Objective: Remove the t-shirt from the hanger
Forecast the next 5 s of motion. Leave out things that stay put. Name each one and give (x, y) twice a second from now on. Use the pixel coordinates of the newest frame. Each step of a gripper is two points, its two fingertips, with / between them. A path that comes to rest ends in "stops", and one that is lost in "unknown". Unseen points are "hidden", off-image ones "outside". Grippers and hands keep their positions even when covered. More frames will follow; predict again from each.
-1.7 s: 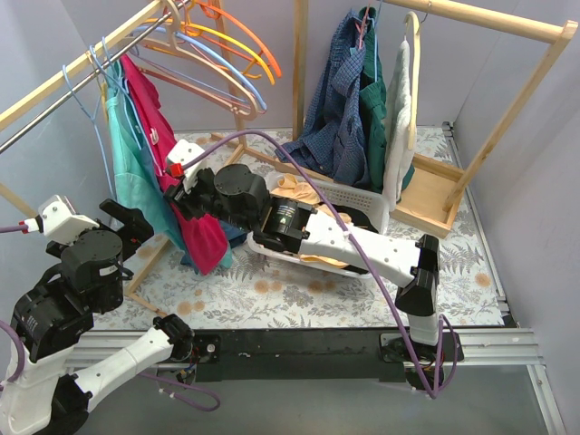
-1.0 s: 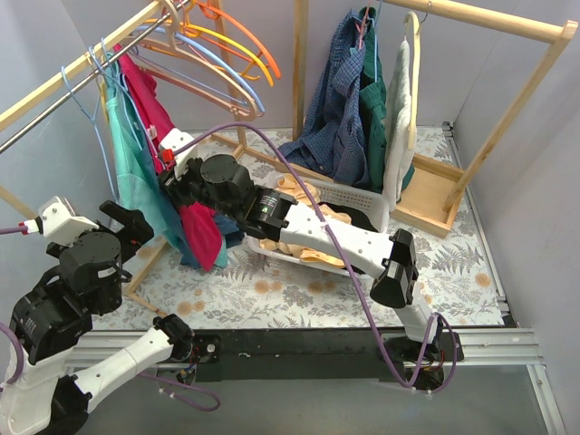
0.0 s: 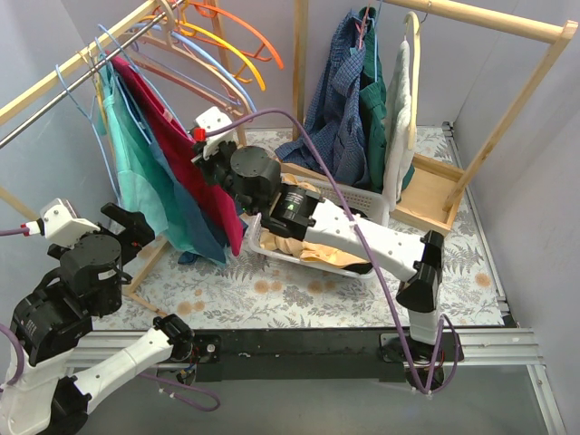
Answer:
red t-shirt: (186, 161) (195, 160) (212, 157) (253, 157) (305, 173) (307, 226) (306, 253) (301, 260) (296, 262) (286, 270) (264, 273)
light blue wire hanger: (150, 92) (162, 85) (184, 78) (234, 74) (297, 81) (280, 164) (270, 212) (264, 224) (257, 230) (251, 239) (237, 244)
turquoise t-shirt: (145, 177) (148, 174) (150, 171) (152, 167) (152, 167) (152, 167) (146, 160) (144, 157) (142, 155) (142, 155) (146, 158)
robot's left gripper: (109, 235)/(139, 213) (110, 233)/(145, 212) (123, 224)/(160, 215) (122, 219)/(158, 223) (159, 180)/(197, 191) (167, 160)/(203, 182) (226, 198)/(252, 226) (225, 194)/(247, 228) (240, 198)/(258, 227) (250, 221)/(250, 221) (243, 228)/(243, 228)
robot's right gripper: (196, 145)/(196, 145) (205, 129)/(205, 129) (226, 119)/(226, 119) (294, 134)/(295, 134) (408, 127)/(408, 127) (354, 198)/(354, 197) (343, 236)/(343, 236) (337, 244)/(337, 243) (330, 247)/(330, 247) (329, 245)/(329, 245) (339, 253)/(353, 231)

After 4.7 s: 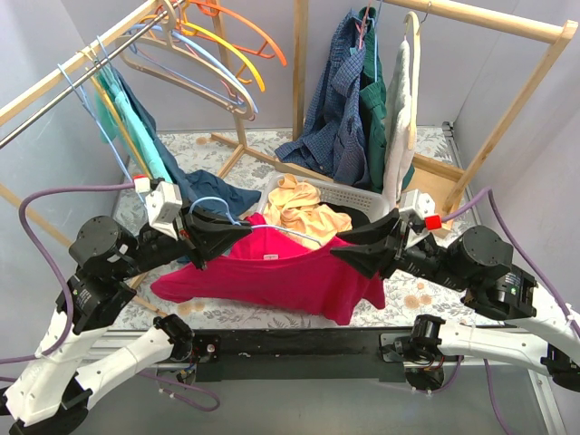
red t-shirt: (281, 275) (256, 272) (241, 282) (246, 280) (234, 287) (248, 284) (240, 290) (231, 294) (231, 295) (231, 295) (238, 295)
light blue wire hanger: (249, 243) (231, 245) (216, 253) (204, 257) (224, 243) (260, 236) (249, 249) (236, 260) (236, 263) (236, 266) (245, 261)
robot's left gripper: (251, 225)/(251, 225) (234, 227)/(234, 227) (215, 236)/(215, 236) (194, 242)/(194, 242) (219, 222)/(220, 222) (269, 213)/(269, 213) (262, 230)/(262, 230) (241, 244)/(241, 244) (242, 245)/(243, 246) (243, 250)/(243, 250) (249, 239)/(252, 244)
robot's right gripper: (329, 250)/(334, 235) (335, 257)/(350, 236) (338, 236)/(338, 236) (375, 232)/(375, 232) (327, 254)/(327, 254) (323, 266)/(332, 256) (316, 257)/(322, 241) (315, 273)/(318, 255) (318, 270)/(320, 251) (301, 266)/(301, 256) (312, 264)/(312, 264)

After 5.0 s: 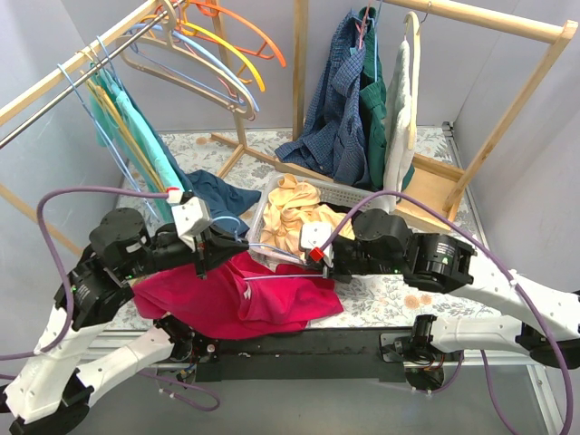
red t-shirt: (236, 295) (256, 291) (256, 287) (259, 290) (260, 294) stops
light blue wire hanger: (243, 262) (273, 242) (289, 236) (294, 225) (291, 192) (243, 149) (192, 89) (155, 83) (143, 78) (137, 74) (141, 74)
robot's left gripper: (249, 244)/(250, 244) (224, 235)/(245, 259) (217, 226)/(244, 243) (220, 223)/(226, 225) (199, 219)/(233, 225) (232, 243)/(253, 268) (238, 254)/(254, 282) stops
robot's right gripper: (307, 264)/(307, 264) (341, 254)/(341, 254) (372, 252)/(372, 252) (387, 252)/(387, 252) (389, 230)/(389, 230) (308, 187)/(308, 187) (262, 120)/(262, 120) (217, 120)/(217, 120) (202, 111)/(202, 111) stops

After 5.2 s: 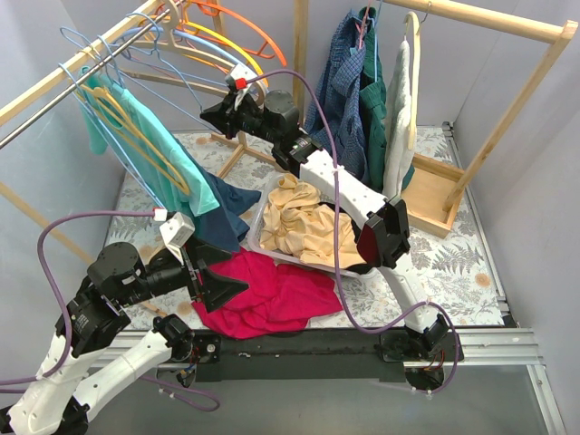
red t-shirt: (261, 295) (261, 295) (261, 295) (261, 295) (261, 295) (261, 295) (261, 295) (254, 295) (286, 268) (323, 237) (356, 208)
light blue wire hanger: (142, 73) (142, 73) (144, 75) (153, 81) (158, 85) stops
robot's left gripper: (234, 257)/(249, 283) (232, 258)/(247, 284) (231, 258)/(247, 284) (229, 259)/(244, 285) (213, 247)/(235, 269) (201, 235)/(229, 248) (200, 237)/(228, 249) (199, 237)/(227, 249) (199, 237)/(227, 249) (199, 235)/(227, 248) (203, 233)/(231, 246)
robot's right gripper: (203, 111)/(203, 111) (201, 112)/(201, 112) (198, 118)/(201, 114) (204, 127)/(215, 113) (247, 177)/(263, 159) (267, 292)/(281, 266) (248, 313)/(264, 285) (247, 306)/(256, 291) (279, 298)/(279, 297) (325, 231)/(326, 230) (375, 189)/(376, 189)

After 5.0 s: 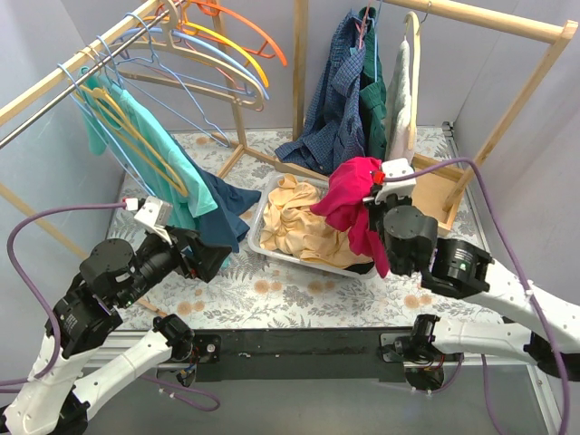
red t-shirt: (357, 208) (339, 200) (328, 203) (332, 214) (336, 220) stops
robot's left gripper: (202, 233)/(231, 246) (204, 233)/(232, 246) (204, 233)/(232, 246) (203, 234)/(231, 247) (184, 227)/(213, 241) (144, 211)/(176, 216) (121, 179)/(154, 170) (161, 141)/(190, 130) (156, 155)/(177, 145) (172, 153)/(199, 145) (158, 141)/(186, 131)
robot's right gripper: (376, 189)/(377, 189) (357, 193)/(357, 193) (341, 179)/(341, 179) (359, 236)/(360, 236) (349, 213)/(375, 210) (306, 184)/(327, 171) (258, 203)/(275, 186) (262, 233)/(276, 218) (266, 236)/(281, 222) (267, 239)/(281, 227) (267, 243)/(280, 231)

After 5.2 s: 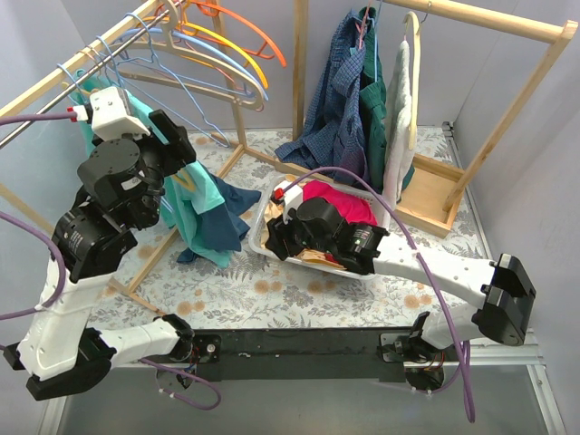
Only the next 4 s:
light blue wire hanger: (156, 88) (156, 88) (160, 87) (162, 85) (163, 82) (163, 80) (165, 78) (167, 74) (153, 84)
turquoise t-shirt: (161, 168) (161, 168) (158, 168) (156, 164) (162, 158) (167, 152) (166, 154) (174, 153) (162, 161)
robot's left gripper: (154, 139)/(182, 129) (177, 145)/(189, 141) (167, 150)/(169, 149) (163, 141)/(165, 140) (178, 128)/(180, 127) (170, 114)/(172, 113) (172, 110)/(174, 110) (187, 110)/(189, 110) (158, 134)/(160, 133)
robot's right gripper: (266, 244)/(279, 232) (266, 245)/(279, 233) (268, 245)/(280, 234) (268, 246)/(280, 235) (268, 249)/(280, 239) (262, 252)/(273, 242) (262, 253)/(273, 242) (265, 259)/(276, 249) (264, 258)/(276, 249)

